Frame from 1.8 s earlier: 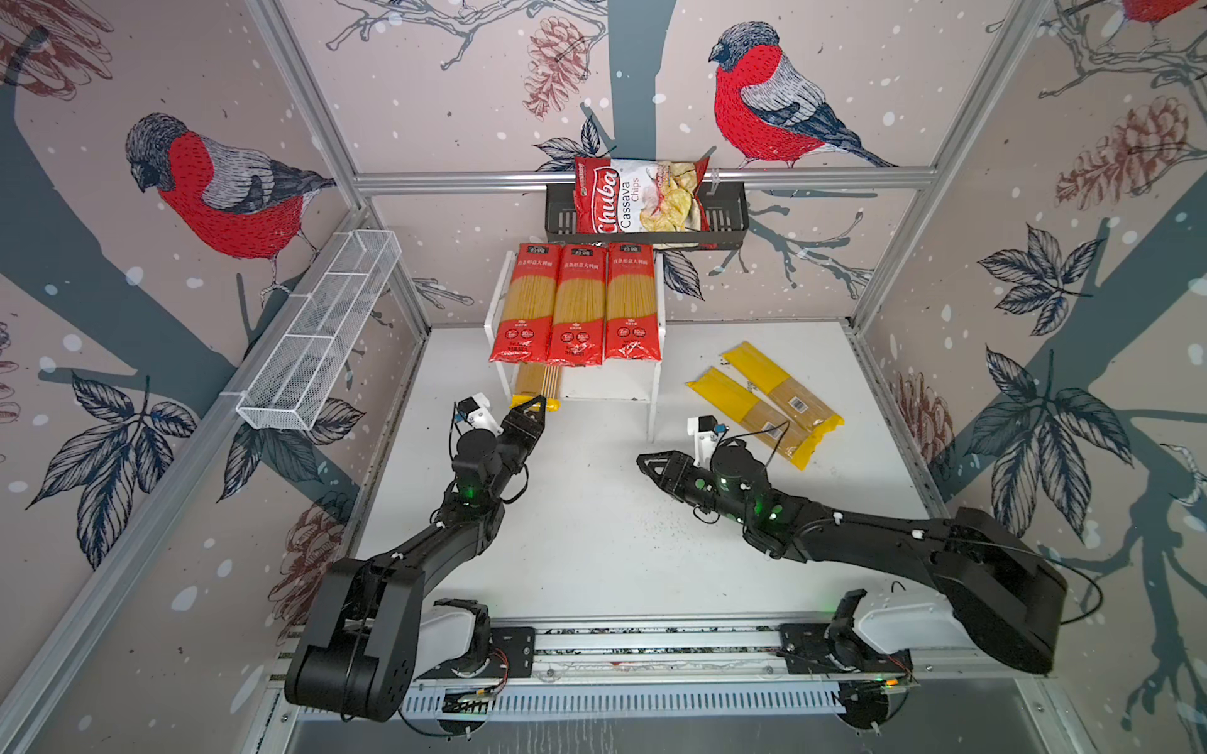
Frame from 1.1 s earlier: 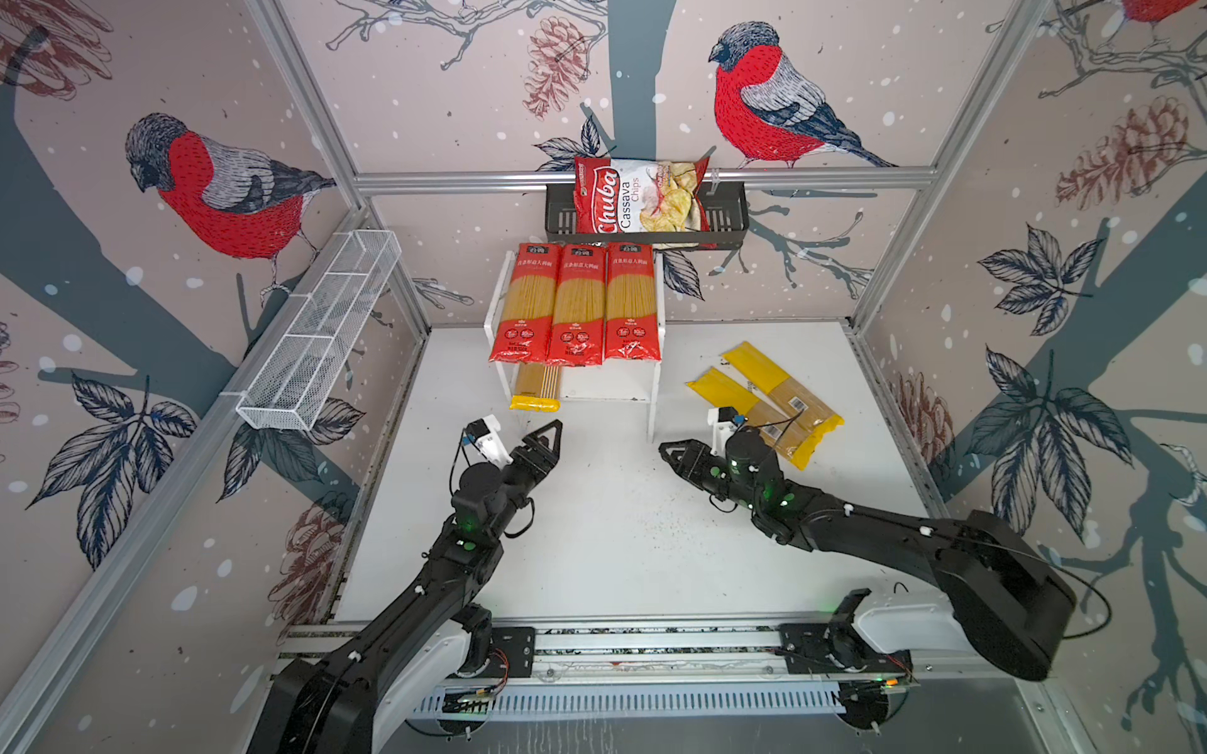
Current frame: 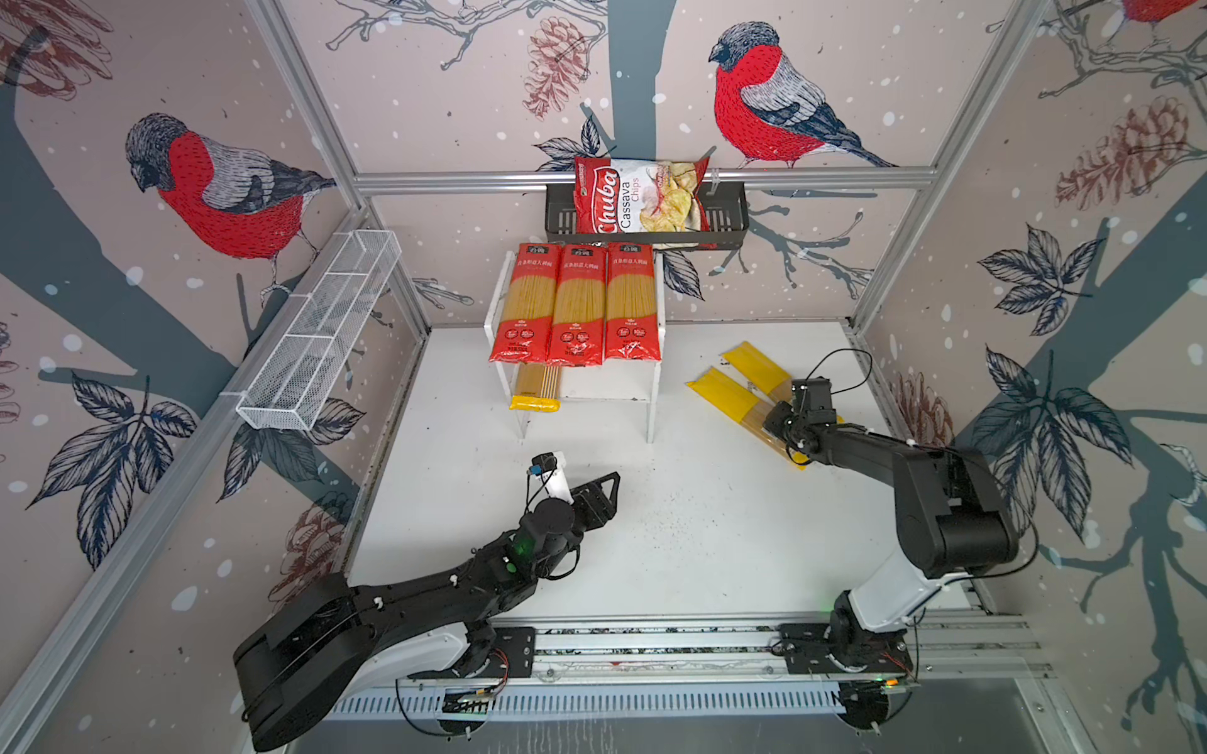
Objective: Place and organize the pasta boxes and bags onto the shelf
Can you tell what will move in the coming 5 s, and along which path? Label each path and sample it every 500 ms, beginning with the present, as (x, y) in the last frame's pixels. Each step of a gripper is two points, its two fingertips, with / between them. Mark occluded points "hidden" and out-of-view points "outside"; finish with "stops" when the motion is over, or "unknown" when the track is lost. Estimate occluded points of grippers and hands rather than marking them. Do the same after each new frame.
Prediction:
yellow spaghetti bag: (752, 417) (745, 428) (730, 456) (730, 456) (729, 456) (726, 460) (715, 477) (707, 479) stops
robot's left gripper: (595, 484)/(617, 476) (592, 486)/(614, 477) (595, 488)/(617, 480) (628, 498)/(651, 492) (637, 498)/(659, 494) (651, 496)/(674, 494) (681, 508)/(699, 509) (691, 511)/(714, 518) (706, 503)/(742, 528) (692, 497)/(725, 532) (676, 486)/(705, 512)
robot's right gripper: (767, 416)/(783, 427) (745, 442)/(760, 452) (727, 474)/(741, 483) (750, 456)/(765, 467) (742, 463)/(751, 469) (737, 464)/(738, 465) (722, 478)/(724, 479) (712, 483)/(713, 483) (712, 474)/(713, 475) (711, 467)/(712, 468) (709, 462)/(710, 464)

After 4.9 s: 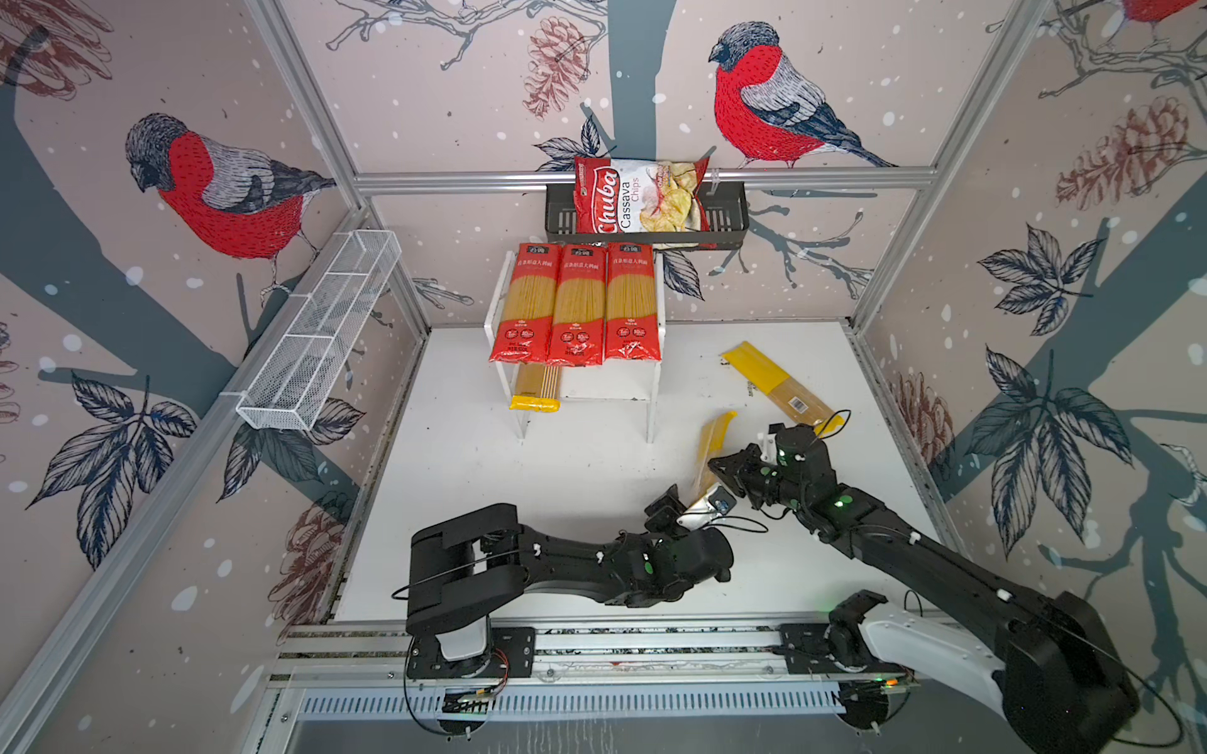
yellow spaghetti bag: (705, 475) (702, 472) (701, 469) (698, 469) (690, 472) (672, 484) (653, 470) (652, 466) (670, 460) (685, 448) (694, 435)
robot's left gripper: (676, 487)/(705, 515) (684, 486)/(705, 504) (689, 486)/(702, 496) (683, 484)/(696, 491) (678, 499)/(688, 503) (651, 517)/(659, 518) (622, 507)/(628, 510) (629, 511)/(634, 514) (641, 495)/(647, 498) (662, 490)/(670, 496) (660, 484)/(673, 496)
robot's right gripper: (709, 462)/(710, 463) (706, 461)/(706, 462) (704, 456)/(704, 457) (715, 437)/(720, 448) (724, 445)/(734, 462) (723, 450)/(735, 467) (721, 449)/(734, 467) (713, 447)/(724, 464) (698, 443)/(705, 456) (698, 435)/(697, 440) (704, 425)/(703, 427)

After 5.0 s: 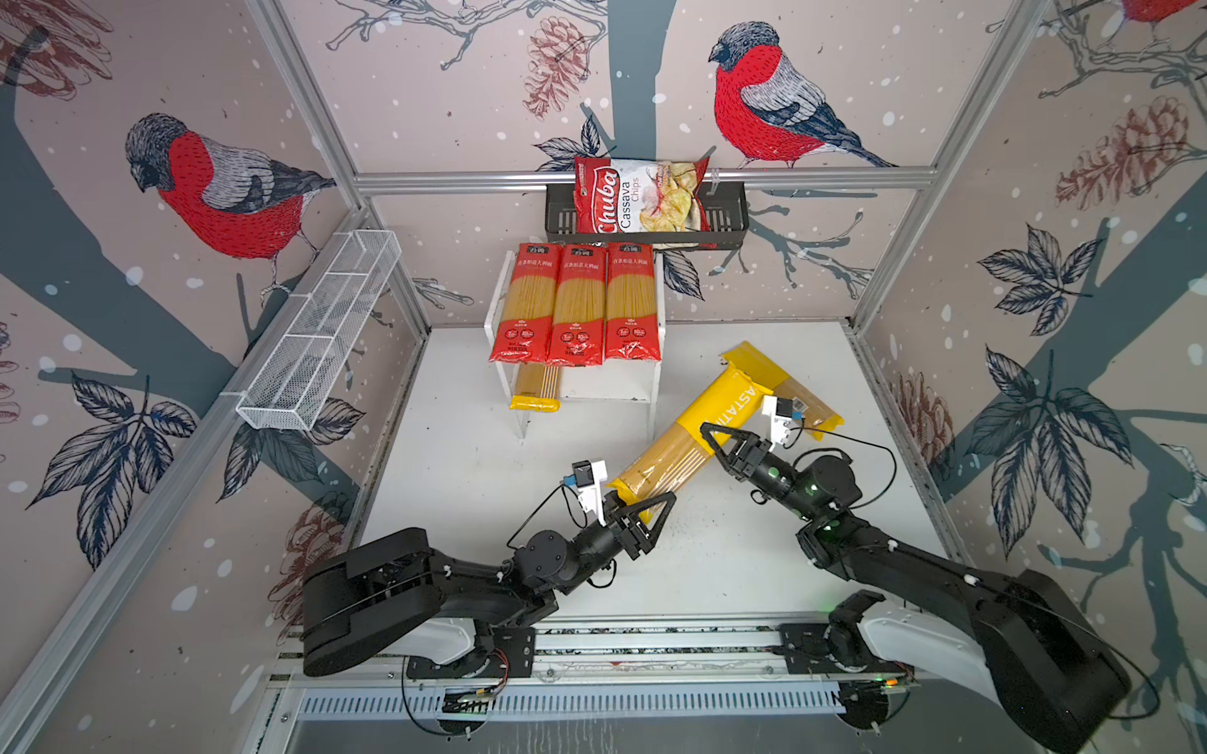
yellow spaghetti bag: (694, 435) (698, 435) (639, 471) (613, 462) (609, 452) (605, 446) (601, 446) (585, 440) (575, 424) (580, 393) (581, 385)
robot's left gripper: (660, 484)/(673, 496) (621, 474)/(638, 481) (575, 469)/(598, 468) (553, 478)/(575, 470) (562, 484)/(579, 476) (574, 475)/(579, 472) (574, 472)/(575, 471) (560, 467)/(561, 465) (558, 457)/(559, 455) (567, 422)/(570, 419) (562, 423)/(572, 410)
robot's right gripper: (704, 425)/(703, 427) (700, 419)/(702, 419) (639, 449)/(643, 449) (613, 438)/(616, 439) (609, 425)/(611, 426) (606, 420)/(607, 422) (604, 422)/(607, 428) (601, 436)/(606, 445) (617, 453)/(621, 461) (628, 458)/(634, 466) (637, 459)/(645, 465)

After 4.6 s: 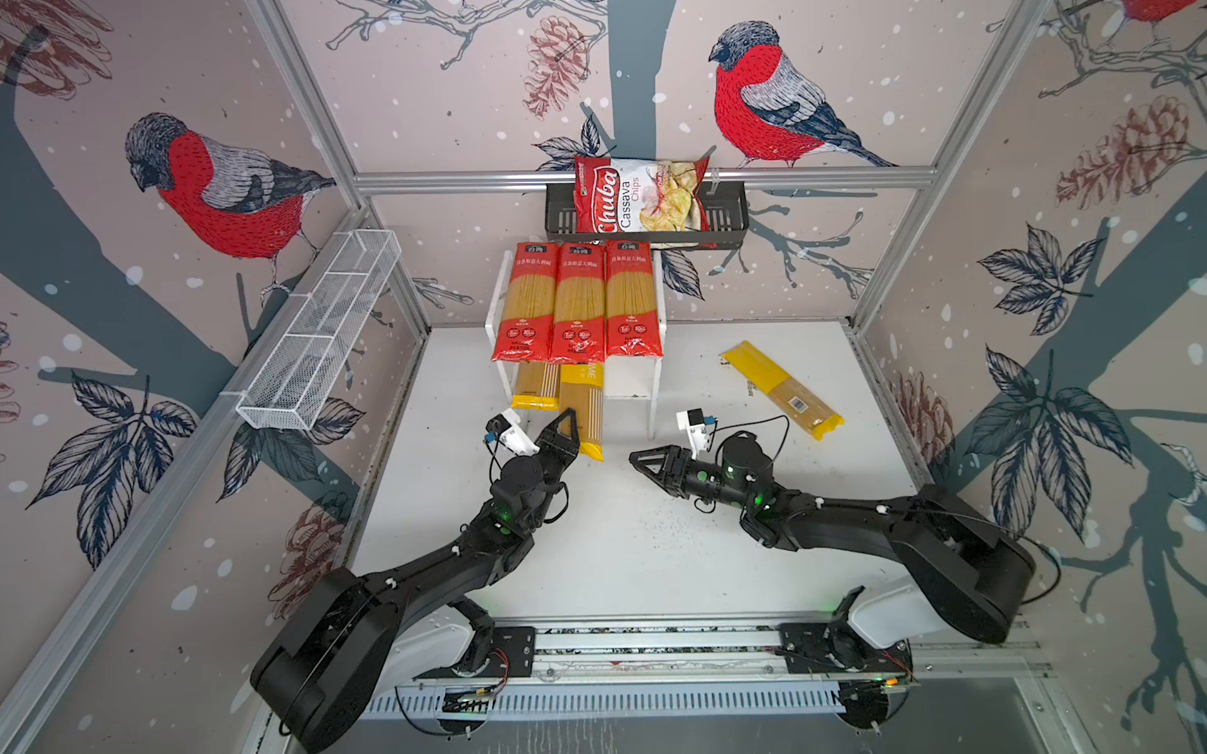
yellow spaghetti bag: (581, 386) (581, 384) (581, 383) (581, 381) (582, 374) (583, 362) (583, 356) stops
robot's left gripper: (568, 417)/(572, 411) (561, 426)/(571, 413) (561, 434)/(570, 421) (558, 437)/(566, 425) (539, 444)/(547, 432) (534, 461)/(544, 447) (538, 467)/(549, 453) (556, 458)/(568, 447) (582, 427)/(591, 420) (591, 414)/(598, 410) (589, 417)/(601, 409)
robot's right gripper: (631, 457)/(637, 464) (636, 460)/(644, 466) (604, 460)/(612, 467) (580, 456)/(582, 460) (586, 431)/(587, 432) (585, 426)/(585, 426) (581, 415)/(583, 418) (594, 439)/(598, 447) (635, 460)/(641, 467) (647, 462)/(654, 469) (651, 459)/(659, 467)

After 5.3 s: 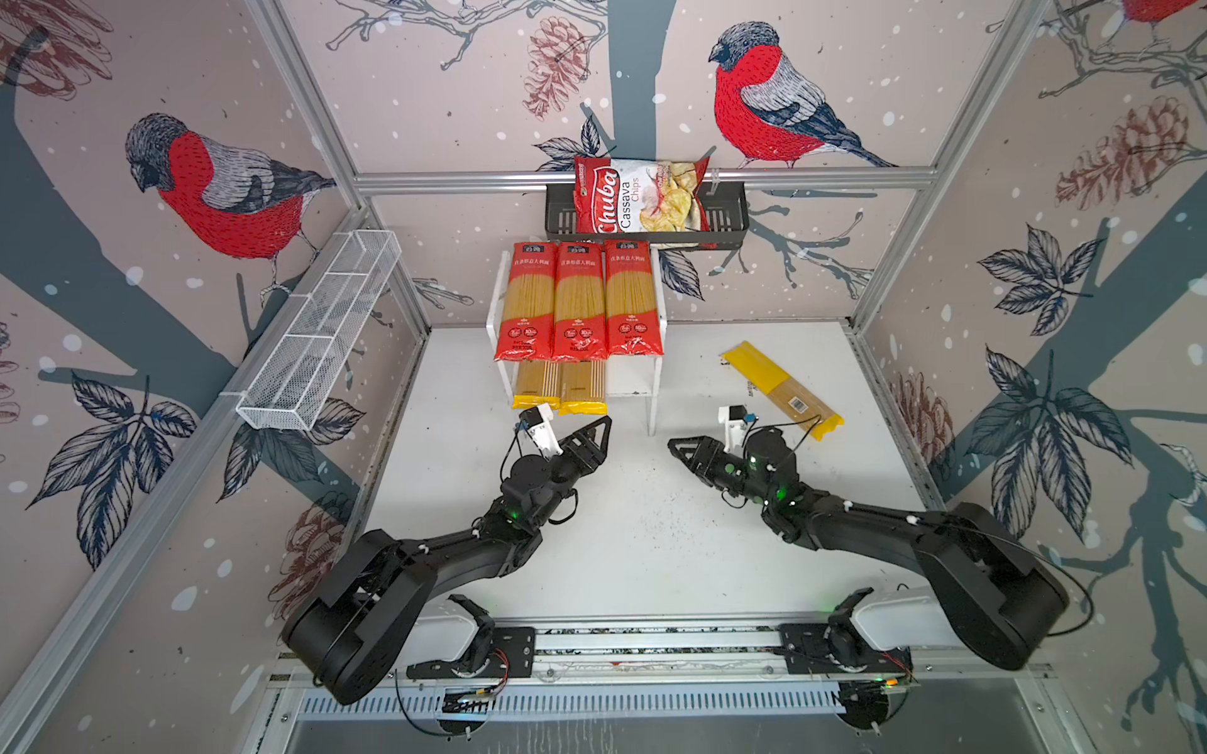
yellow spaghetti bag: (783, 390) (783, 390) (781, 390) (777, 389) (777, 401) (777, 414) (775, 420) (775, 420) (775, 419) (758, 430) (725, 440)
robot's left gripper: (595, 428)/(610, 420) (606, 459)/(628, 455) (613, 479)/(636, 476) (608, 483)/(631, 478) (611, 482)/(633, 477) (617, 482)/(638, 477) (629, 485)/(651, 481) (631, 488)/(652, 484) (630, 487)/(652, 484) (635, 488)/(657, 485) (645, 501)/(665, 494)
robot's right gripper: (670, 442)/(679, 450) (755, 401)/(769, 412) (805, 390)/(819, 405) (790, 407)/(802, 422) (762, 437)/(775, 451) (718, 481)/(732, 493) (774, 443)/(792, 461) (781, 432)/(795, 449) (781, 428)/(784, 432) (763, 437)/(765, 438) (731, 441)/(732, 443)

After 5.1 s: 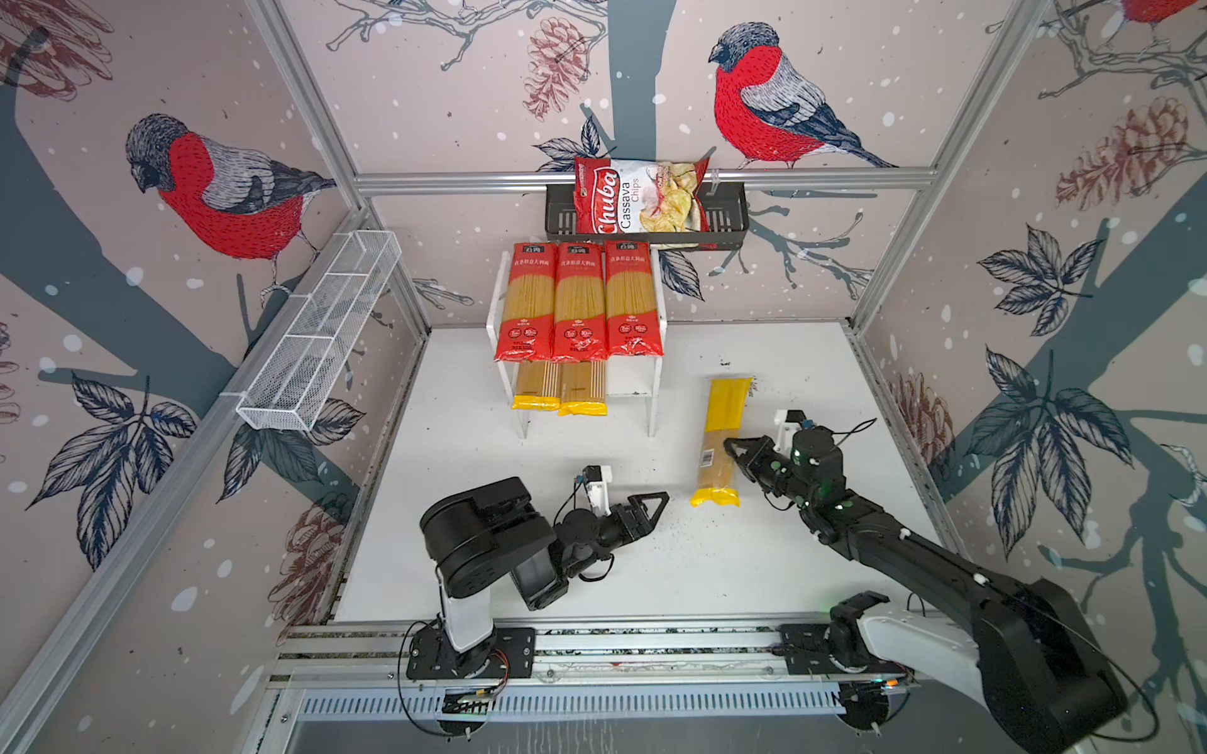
yellow spaghetti bag: (720, 441) (716, 446) (715, 448) (703, 454) (694, 456) (690, 456) (688, 462) stops
robot's left gripper: (647, 506)/(667, 497) (661, 484)/(682, 480) (669, 479)/(709, 500) (680, 470)/(718, 504) (677, 467)/(708, 497) (682, 471)/(703, 491) (683, 474)/(696, 486) (682, 472)/(694, 482) (683, 469)/(694, 475) (680, 478)/(691, 480) (657, 494)/(668, 493)
robot's right gripper: (725, 441)/(726, 442) (721, 443)/(723, 444) (718, 443)/(719, 444) (704, 451)/(705, 452) (696, 454)/(697, 455) (691, 452)/(692, 453) (689, 452)/(690, 454) (684, 443)/(691, 451) (720, 413)/(729, 426) (725, 427)/(734, 441) (711, 441)/(721, 454)

